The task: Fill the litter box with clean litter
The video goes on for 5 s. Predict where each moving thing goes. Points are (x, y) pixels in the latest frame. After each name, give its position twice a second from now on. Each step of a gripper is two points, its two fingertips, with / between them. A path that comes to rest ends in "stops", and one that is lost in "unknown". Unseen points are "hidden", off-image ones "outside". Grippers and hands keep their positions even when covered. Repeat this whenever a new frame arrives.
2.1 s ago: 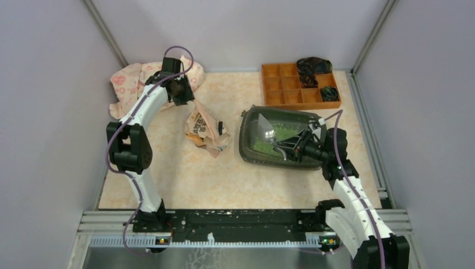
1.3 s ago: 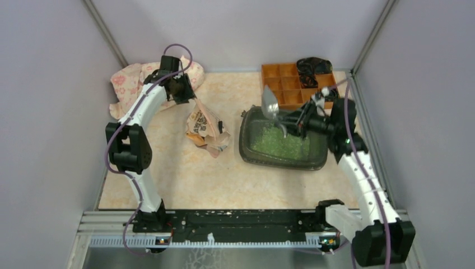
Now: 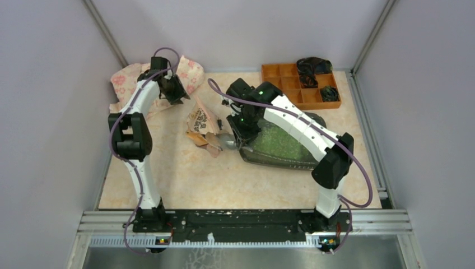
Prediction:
metal scoop: (234, 144) (221, 140) (223, 141) (210, 159) (206, 164) (208, 154) (208, 155) (208, 157) (209, 156) stops
printed paper litter bag: (206, 129) (206, 129) (206, 130) (196, 144) (193, 153) (196, 150) (196, 150) (196, 151) (197, 148) stops
robot's left gripper: (183, 102)/(190, 98) (185, 111)/(191, 107) (198, 101)/(204, 98) (203, 120)/(209, 118) (198, 106)/(205, 104) (199, 119)/(206, 117) (199, 127)/(206, 125) (198, 128)/(205, 126) (198, 128)/(205, 126) (198, 128)/(204, 126) (195, 124)/(201, 121)
robot's right gripper: (240, 148)/(243, 147) (222, 139)/(224, 138) (231, 146)/(233, 145) (208, 178)/(210, 177) (214, 154)/(216, 153) (218, 157)/(221, 156) (213, 159)/(215, 158) (209, 165)/(212, 164) (211, 155)/(214, 155) (209, 154)/(212, 153) (211, 148)/(214, 147)

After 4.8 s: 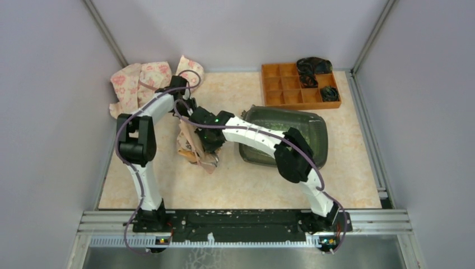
robot's right gripper: (210, 151)/(212, 149) (213, 140)/(214, 140) (220, 148)/(220, 148) (220, 157)/(221, 156) (219, 150)/(224, 146) (216, 153)/(221, 149) (216, 158)/(220, 154) (212, 155)/(217, 151) (216, 153)/(217, 153) (222, 153)/(224, 151) (228, 151)/(230, 150)

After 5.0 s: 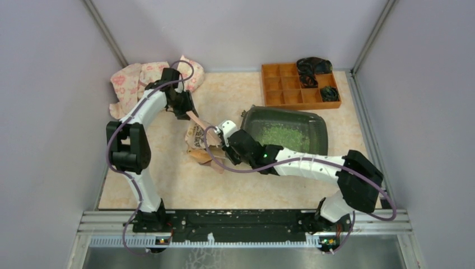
metal scoop: (215, 149) (219, 147) (238, 146) (254, 141) (269, 136) (270, 138) (271, 140) (271, 139) (271, 132) (274, 126) (262, 138)
robot's right gripper: (228, 152)/(230, 150) (233, 152)/(235, 150) (254, 161)/(256, 159) (273, 158)/(275, 156) (283, 146)/(286, 145) (287, 151)/(289, 152) (284, 144)/(286, 145) (282, 143)/(284, 145) (283, 141)/(284, 143) (284, 134)/(287, 134) (285, 148)/(288, 147)

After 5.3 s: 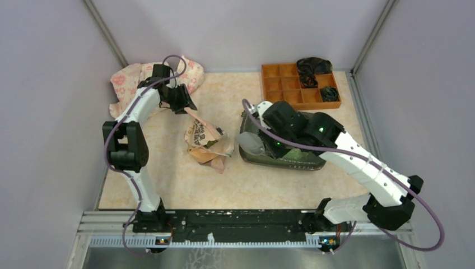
metal scoop: (255, 145) (238, 145) (223, 149) (219, 147) (216, 145) (215, 145) (213, 154) (214, 156) (216, 155) (214, 152) (212, 150)
printed paper litter bag: (208, 143) (206, 142) (203, 143) (204, 143) (205, 144) (206, 145) (204, 151) (205, 152) (205, 152) (206, 150) (205, 147)
robot's left gripper: (190, 112)/(196, 109) (187, 116)/(193, 113) (188, 126)/(193, 122) (188, 126)/(193, 122) (188, 125)/(193, 122) (189, 133)/(195, 129) stops
robot's right gripper: (269, 151)/(271, 149) (252, 149)/(254, 147) (233, 146)/(235, 143) (230, 149)/(232, 146) (234, 140)/(236, 138) (219, 141)/(222, 140) (223, 154)/(225, 153) (227, 150)/(230, 150) (221, 161)/(224, 161) (219, 156)/(222, 155) (218, 155)/(220, 154)

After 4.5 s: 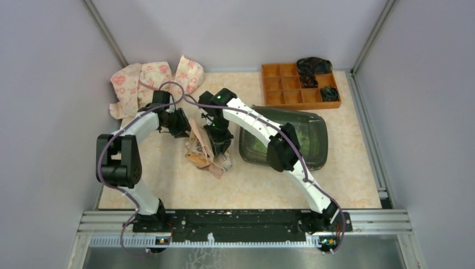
metal scoop: (214, 152) (212, 150) (211, 147) (214, 146) (216, 147) (216, 149) (215, 149) (214, 148) (213, 147) (214, 145) (218, 142)
printed paper litter bag: (206, 150) (205, 147) (204, 143) (204, 142) (204, 140) (205, 141) (205, 141) (205, 141) (205, 140) (205, 139) (204, 135)
robot's left gripper: (189, 135)/(195, 131) (190, 133)/(195, 129) (187, 130)/(193, 127) (185, 127)/(191, 123) (183, 127)/(189, 123) (183, 127)/(189, 124) (183, 127)/(189, 124) (183, 127)/(189, 123) (183, 127)/(189, 123) (183, 127)/(189, 123) (181, 123)/(188, 120)
robot's right gripper: (219, 156)/(222, 155) (218, 155)/(221, 154) (215, 144)/(217, 142) (221, 128)/(221, 128) (224, 141)/(226, 140) (216, 147)/(218, 145) (220, 144)/(223, 142) (218, 147)/(222, 143) (215, 147)/(220, 143) (217, 146)/(219, 144) (226, 146)/(228, 144)

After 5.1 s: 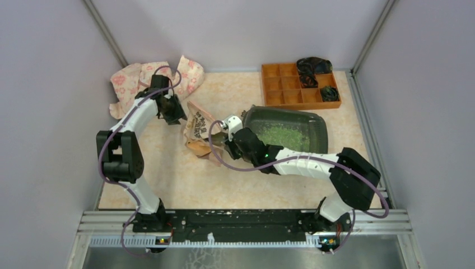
metal scoop: (219, 141) (223, 143) (234, 141) (247, 138) (265, 135) (276, 137) (276, 138) (278, 136) (285, 139) (284, 136) (270, 129)
robot's left gripper: (181, 123)/(187, 119) (179, 122)/(186, 119) (178, 118)/(185, 115) (177, 110)/(184, 107) (179, 109)/(185, 105) (181, 107)/(187, 103) (181, 107)/(187, 103) (181, 106)/(187, 102) (181, 106)/(187, 102) (178, 97)/(184, 93) (172, 96)/(179, 92)
robot's right gripper: (227, 145)/(229, 144) (233, 153)/(235, 151) (238, 155)/(241, 153) (259, 154)/(261, 152) (281, 145)/(284, 143) (296, 147)/(300, 146) (279, 132)/(282, 131) (287, 137)/(290, 136) (292, 138)/(295, 138) (292, 136)/(295, 135) (285, 128)/(288, 127)

